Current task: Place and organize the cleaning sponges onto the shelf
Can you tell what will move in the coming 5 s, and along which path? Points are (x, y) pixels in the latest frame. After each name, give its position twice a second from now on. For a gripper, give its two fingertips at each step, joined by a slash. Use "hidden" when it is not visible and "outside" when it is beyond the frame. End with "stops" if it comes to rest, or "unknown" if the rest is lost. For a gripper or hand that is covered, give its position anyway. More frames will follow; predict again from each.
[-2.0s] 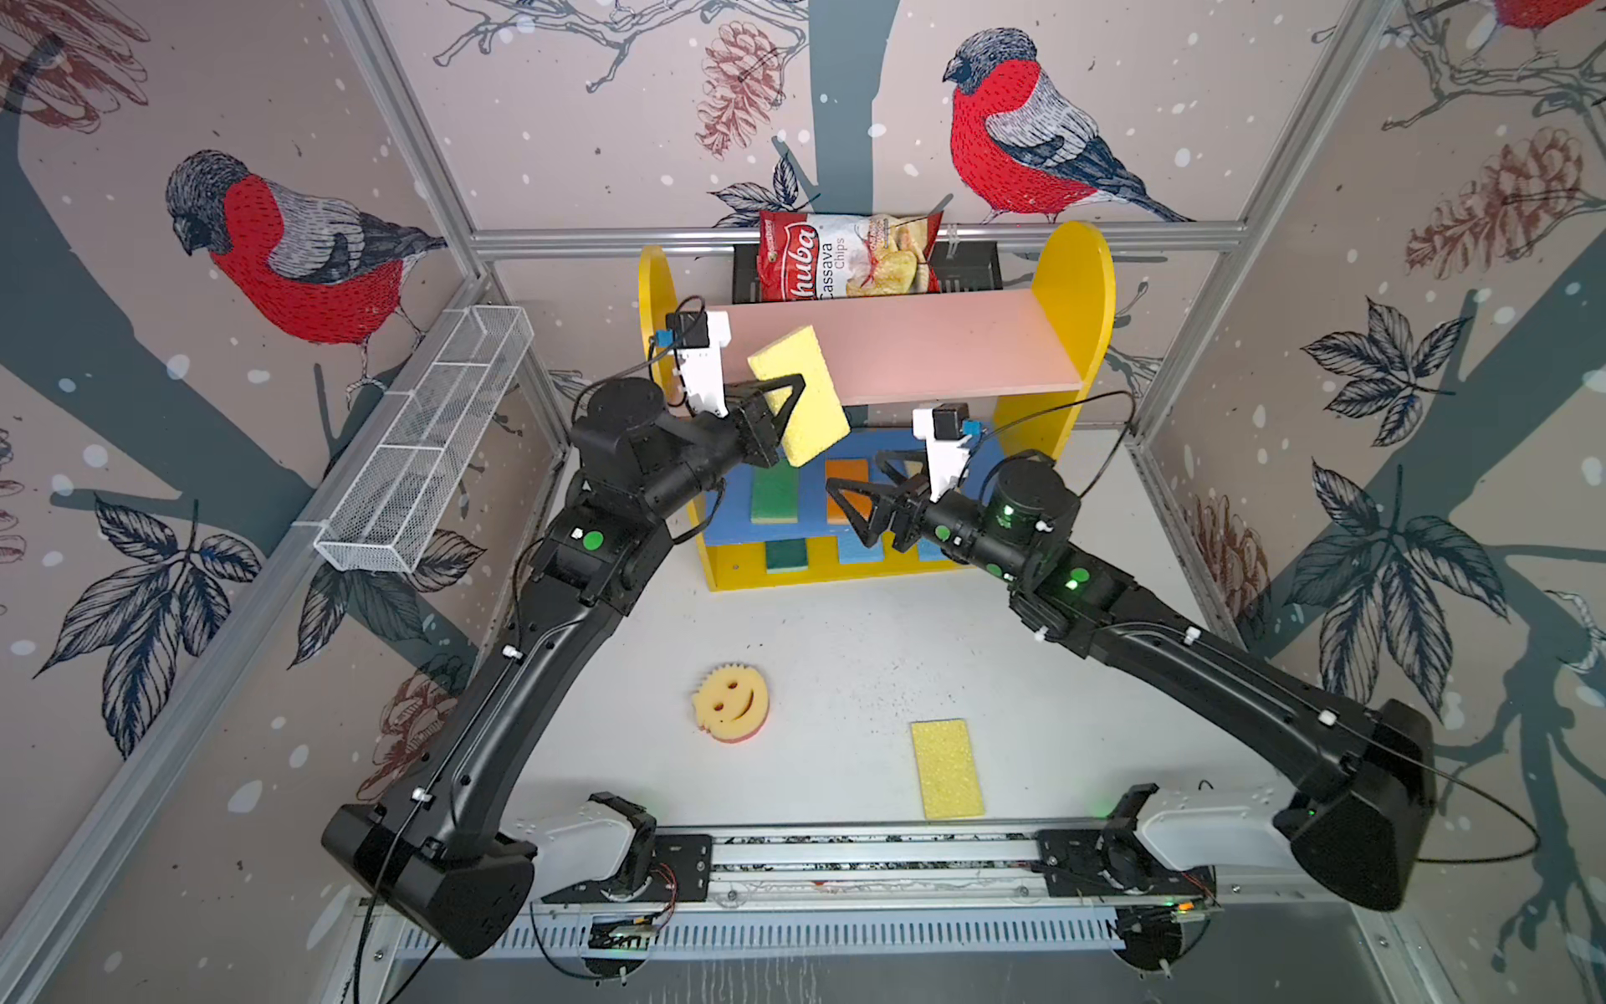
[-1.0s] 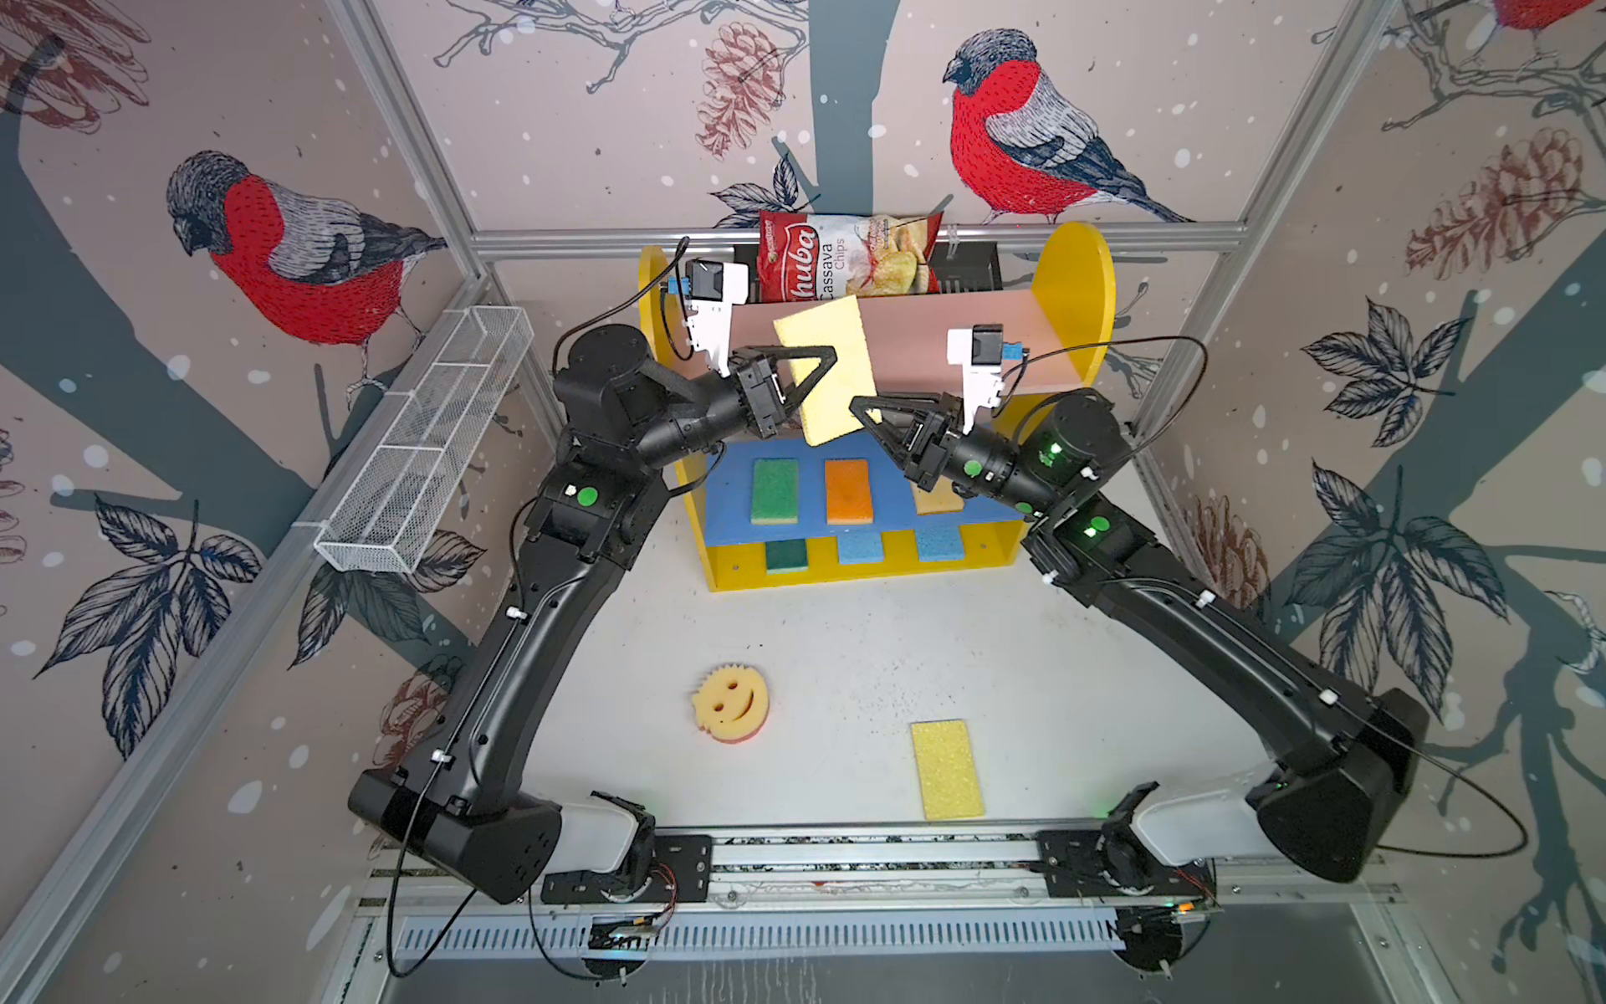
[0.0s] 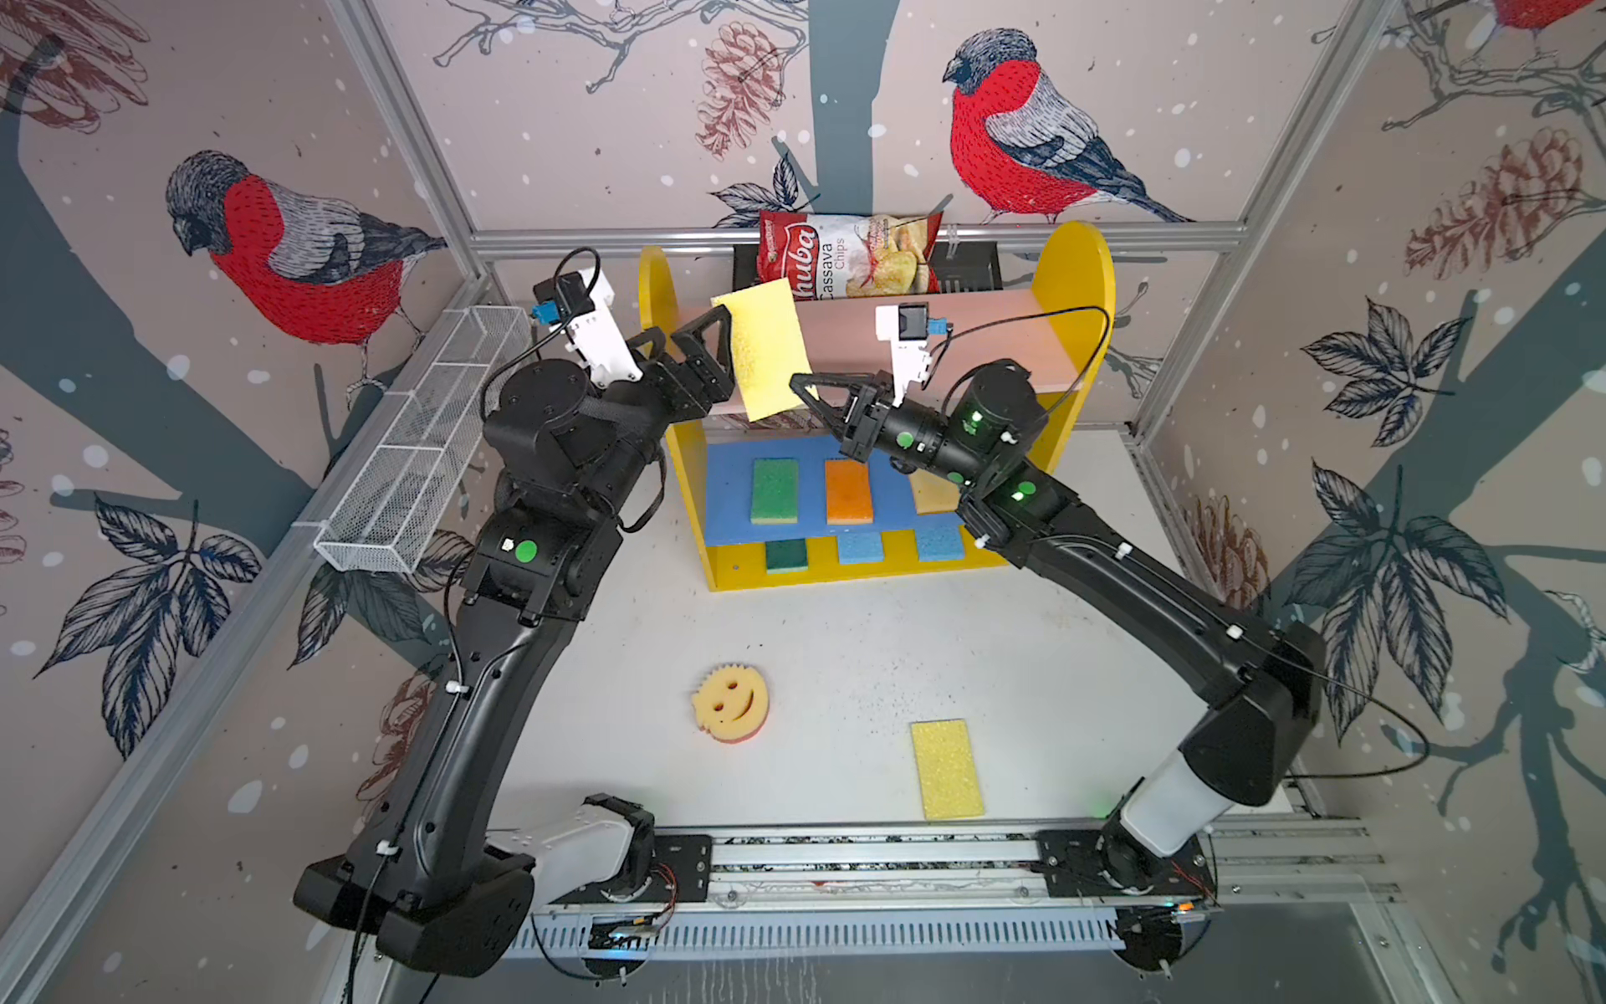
robot's left gripper: (664, 330)/(726, 312) (626, 325)/(696, 305) (693, 303)/(726, 296) (756, 296)/(777, 293) (759, 322)/(768, 321) (754, 333)/(757, 333) (738, 330)/(741, 330) (743, 325)/(745, 325) (740, 332)/(742, 332) (683, 339)/(702, 333) (592, 354)/(652, 330)
robot's right gripper: (793, 380)/(794, 379) (750, 376)/(751, 376) (758, 354)/(760, 354) (756, 366)/(758, 366) (768, 365)/(774, 366) (762, 354)/(773, 355) (752, 353)/(768, 355) (757, 347)/(793, 353) (772, 351)/(813, 358) (812, 366)/(840, 371) (952, 349)/(985, 357)

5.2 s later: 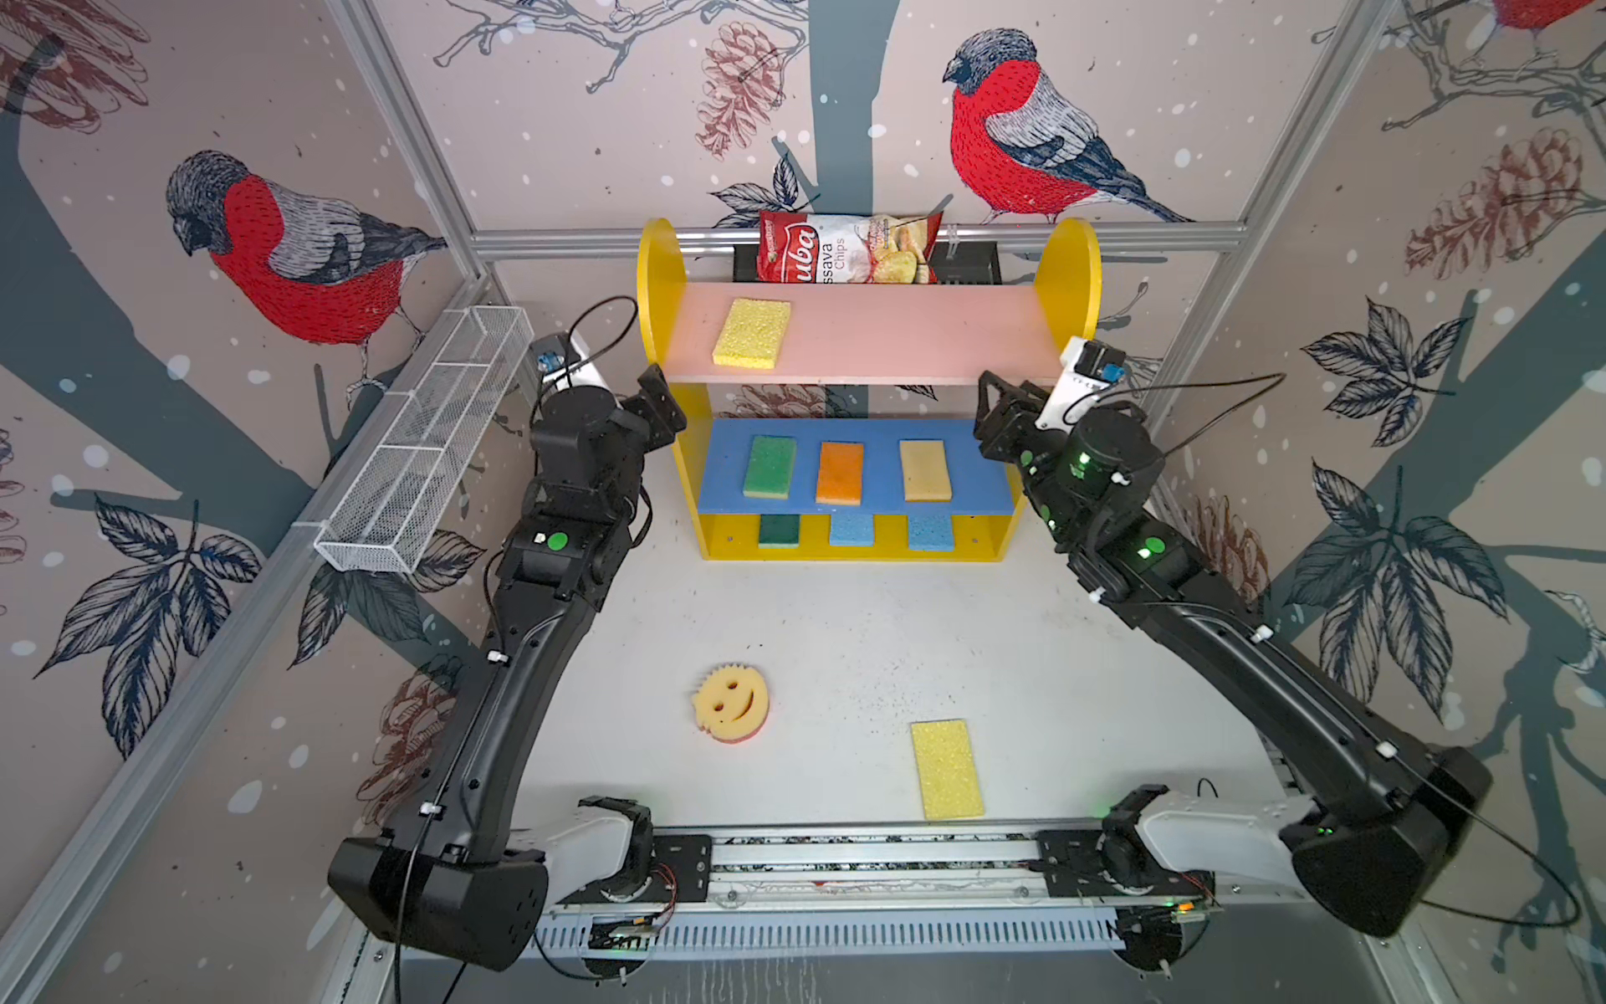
robot's left gripper: (594, 393)/(656, 368) (610, 381)/(646, 362) (638, 372)/(647, 368) (646, 378)/(654, 373) (649, 381)/(658, 376) (652, 381)/(660, 376) (654, 378)/(662, 373) (652, 383)/(665, 377) (621, 454)/(673, 425) (638, 465)/(689, 438) (650, 442)/(694, 418)
robot's right gripper: (986, 374)/(1022, 383) (881, 360)/(884, 360) (750, 374)/(752, 373) (742, 378)/(744, 377) (755, 373)/(757, 373) (764, 357)/(766, 357) (761, 350)/(763, 349) (762, 352)/(764, 352) (856, 417)/(881, 412) (1002, 467)/(1065, 486) (1017, 448)/(1068, 467)

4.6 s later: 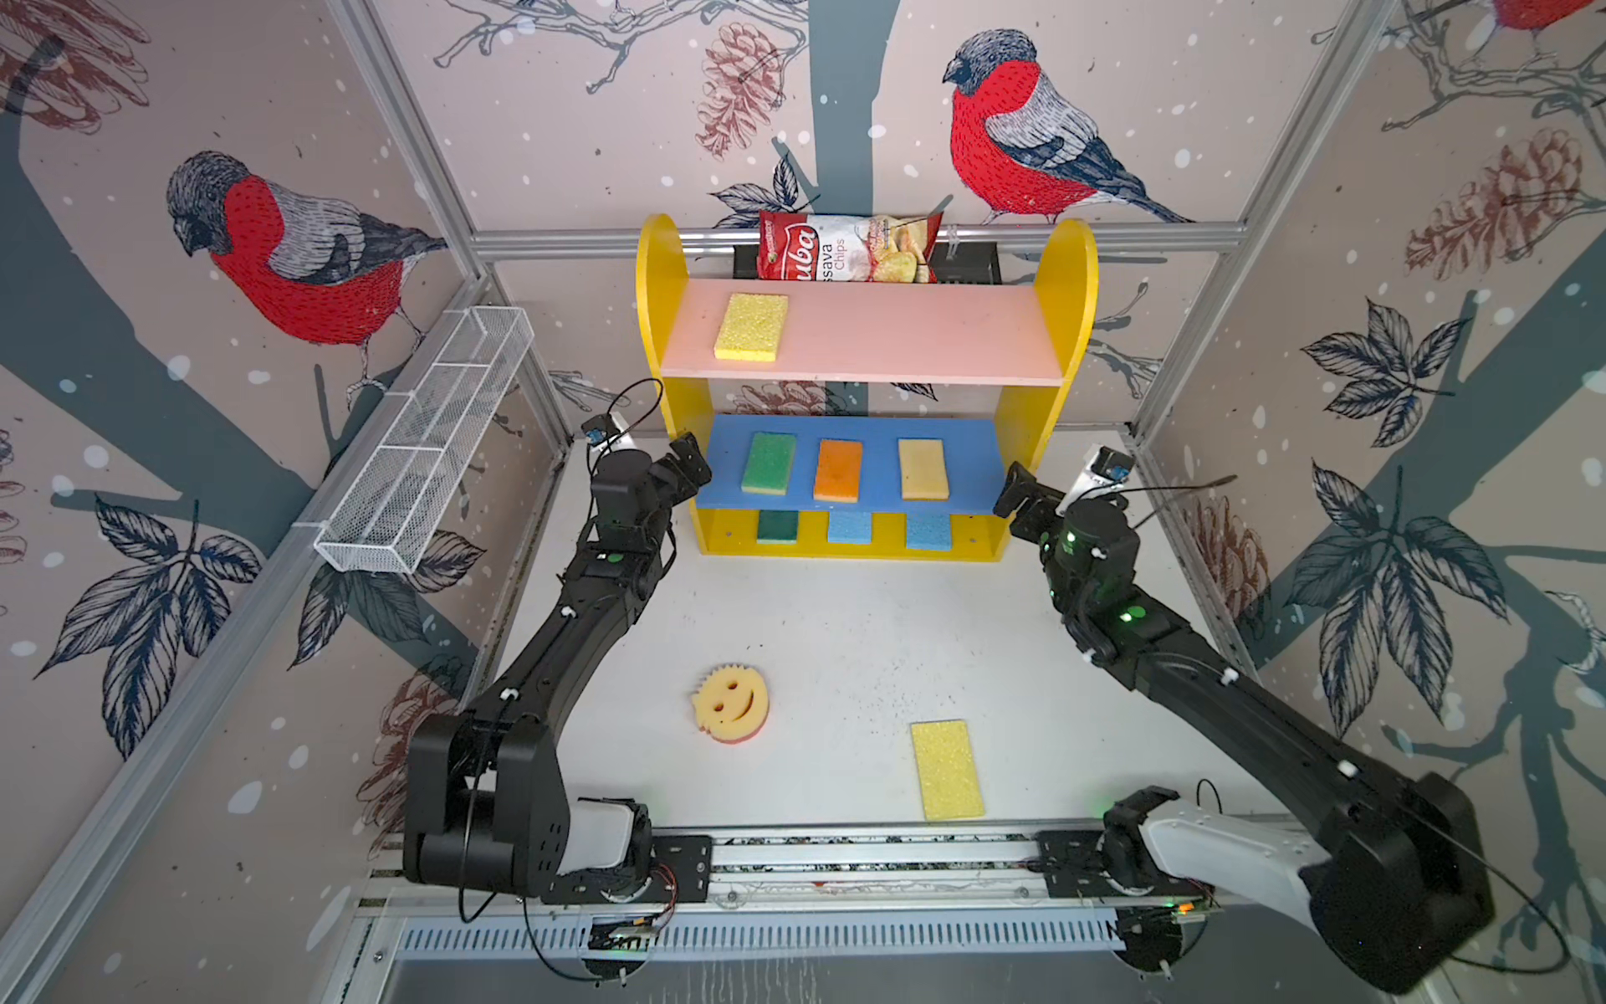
yellow rectangular sponge: (750, 326) (750, 326) (750, 331) (750, 346) (750, 373) stops
yellow rectangular sponge: (946, 768) (946, 768) (946, 768) (946, 768) (946, 768) (946, 768) (946, 768) (946, 768) (940, 765) (934, 762) (929, 719)
yellow shelf with pink and blue boards: (866, 397) (866, 397) (867, 403) (870, 417) (873, 439) stops
robot's left gripper: (640, 463)/(691, 436) (660, 439)/(698, 419) (677, 431)/(687, 429) (673, 459)/(686, 456) (675, 489)/(690, 485) (642, 511)/(680, 488) (626, 565)/(665, 538) (654, 595)/(693, 570) (680, 592)/(715, 569) (697, 593)/(730, 570) (714, 586)/(749, 567)
robot's right gripper: (1015, 465)/(1078, 488) (1026, 445)/(1065, 460) (1031, 447)/(1036, 447) (1039, 466)/(1049, 467) (1051, 484)/(1065, 487) (1032, 482)/(1073, 497) (965, 477)/(1002, 479) (924, 593)/(975, 592) (939, 738)/(987, 737) (947, 748)/(969, 749) (917, 706)/(919, 706)

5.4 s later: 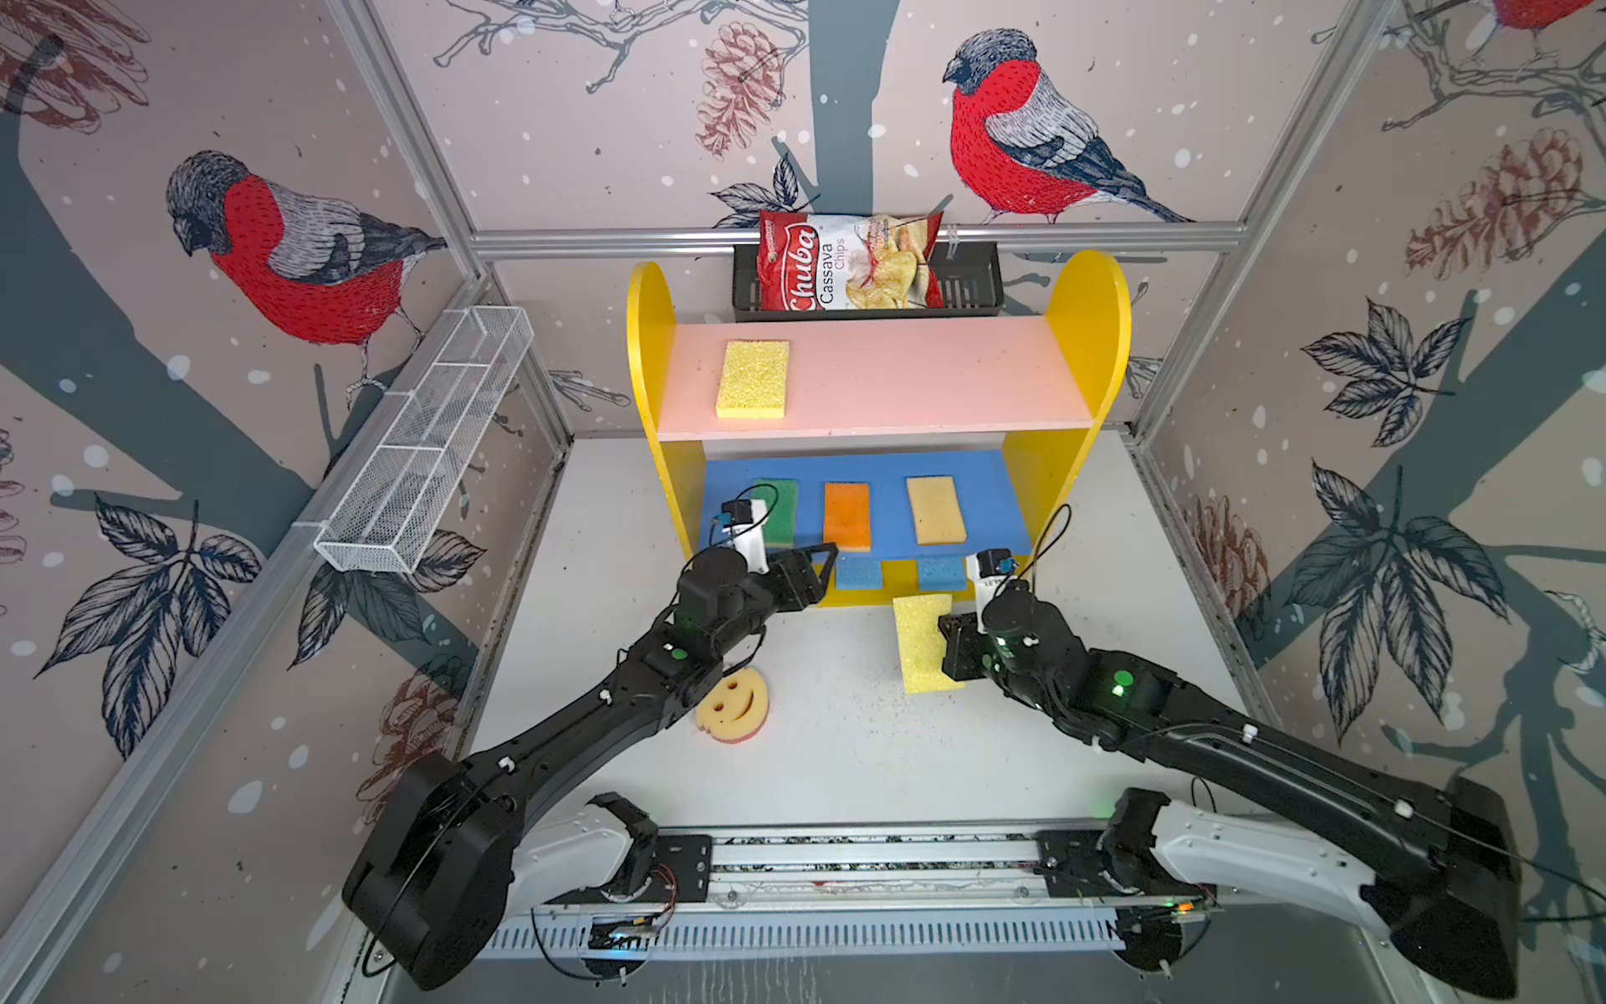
yellow rectangular sponge: (926, 643) (935, 555) (913, 538) (889, 525) (867, 512) (859, 493) (871, 431) (880, 360) (869, 355) (863, 370) (861, 384)
robot's left gripper: (799, 553)/(836, 548) (857, 550)/(895, 563) (894, 546)/(917, 565) (891, 547)/(892, 548) (867, 511)/(869, 513) (860, 495)/(862, 497) (839, 470)/(867, 489) (659, 475)/(713, 468) (678, 490)/(741, 477) (711, 488)/(773, 481) (714, 492)/(775, 484)
robot's right gripper: (941, 620)/(942, 620) (957, 535)/(958, 535) (944, 524)/(945, 524) (906, 525)/(907, 524) (902, 527)/(935, 507) (897, 532)/(910, 508) (914, 481)/(915, 480) (898, 385)/(900, 385) (893, 387)/(894, 387) (890, 397)/(893, 397) (889, 399)/(899, 401)

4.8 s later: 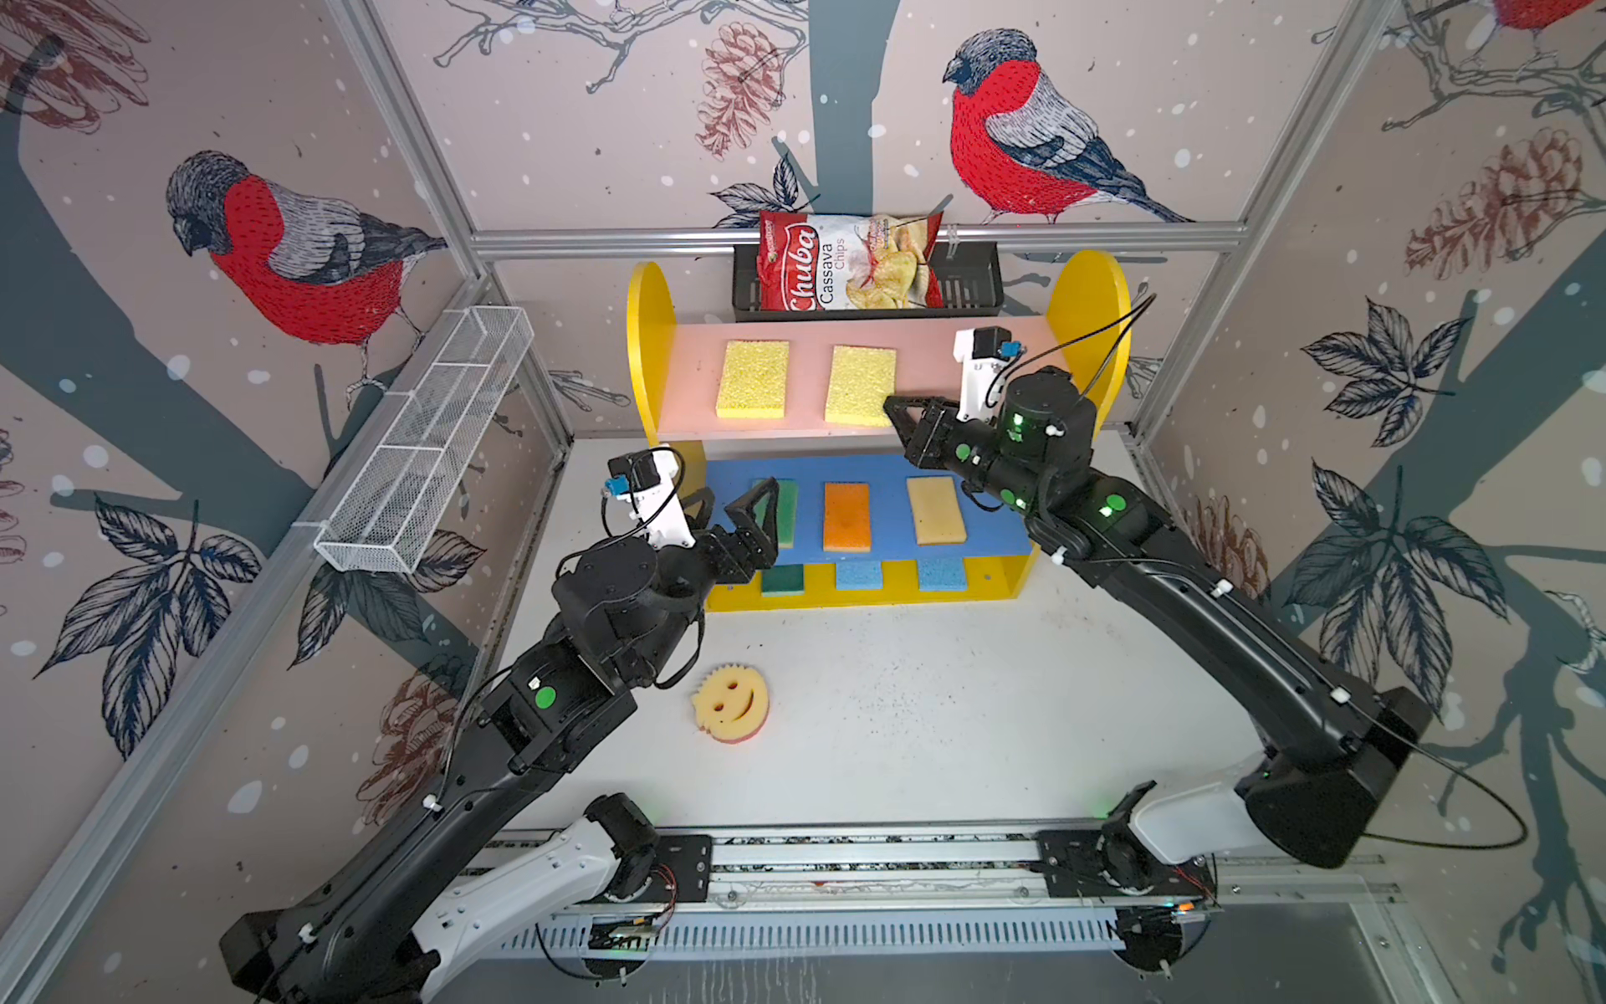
robot's left gripper: (713, 490)/(774, 482) (714, 493)/(774, 485) (719, 486)/(781, 479) (723, 481)/(786, 474) (722, 483)/(785, 476) (718, 484)/(780, 477) (616, 508)/(679, 488) (602, 620)/(665, 586) (638, 684)/(692, 648) (677, 705)/(721, 668) (702, 691)/(731, 666)
robot's right gripper: (885, 401)/(894, 403) (894, 392)/(905, 394) (879, 411)/(881, 411) (867, 417)/(869, 417) (866, 415)/(867, 415) (871, 410)/(872, 410) (965, 430)/(981, 430) (975, 454)/(1020, 458) (959, 469)/(1011, 470) (952, 477)/(1004, 477) (924, 493)/(960, 493)

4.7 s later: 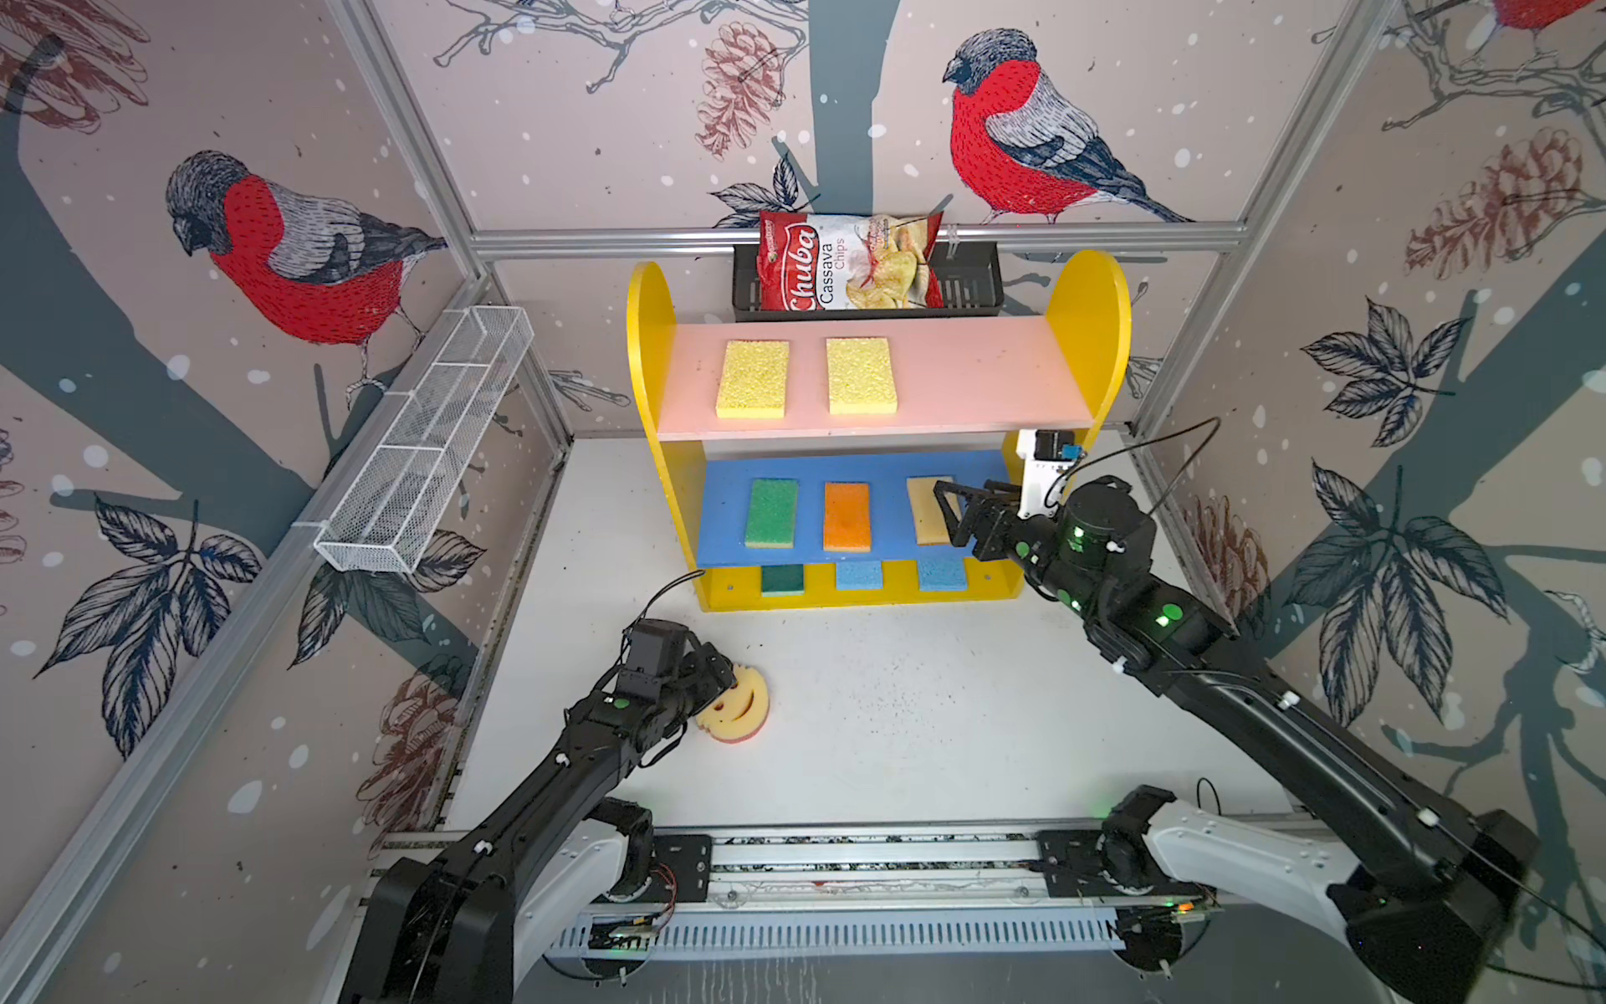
round smiley sponge: (733, 700) (745, 698) (750, 696) (749, 698) (749, 697) (772, 666) (826, 594) (879, 521) (935, 448) (960, 401) (963, 370)
robot's left gripper: (690, 701)/(730, 666) (711, 688)/(728, 674) (721, 681)/(728, 675) (724, 684)/(731, 679) (720, 682)/(738, 668) (709, 675)/(746, 649) (701, 636)/(739, 613) (687, 590)/(731, 574) (661, 564)/(713, 551) stops
robot's right gripper: (938, 485)/(983, 484) (919, 510)/(933, 509) (829, 634)/(850, 627) (768, 702)/(797, 688) (766, 696)/(767, 696) (775, 675)/(778, 674) (822, 609)/(825, 608) (901, 522)/(905, 521) (968, 447)/(972, 446) (993, 386)/(997, 387) (981, 374)/(990, 375)

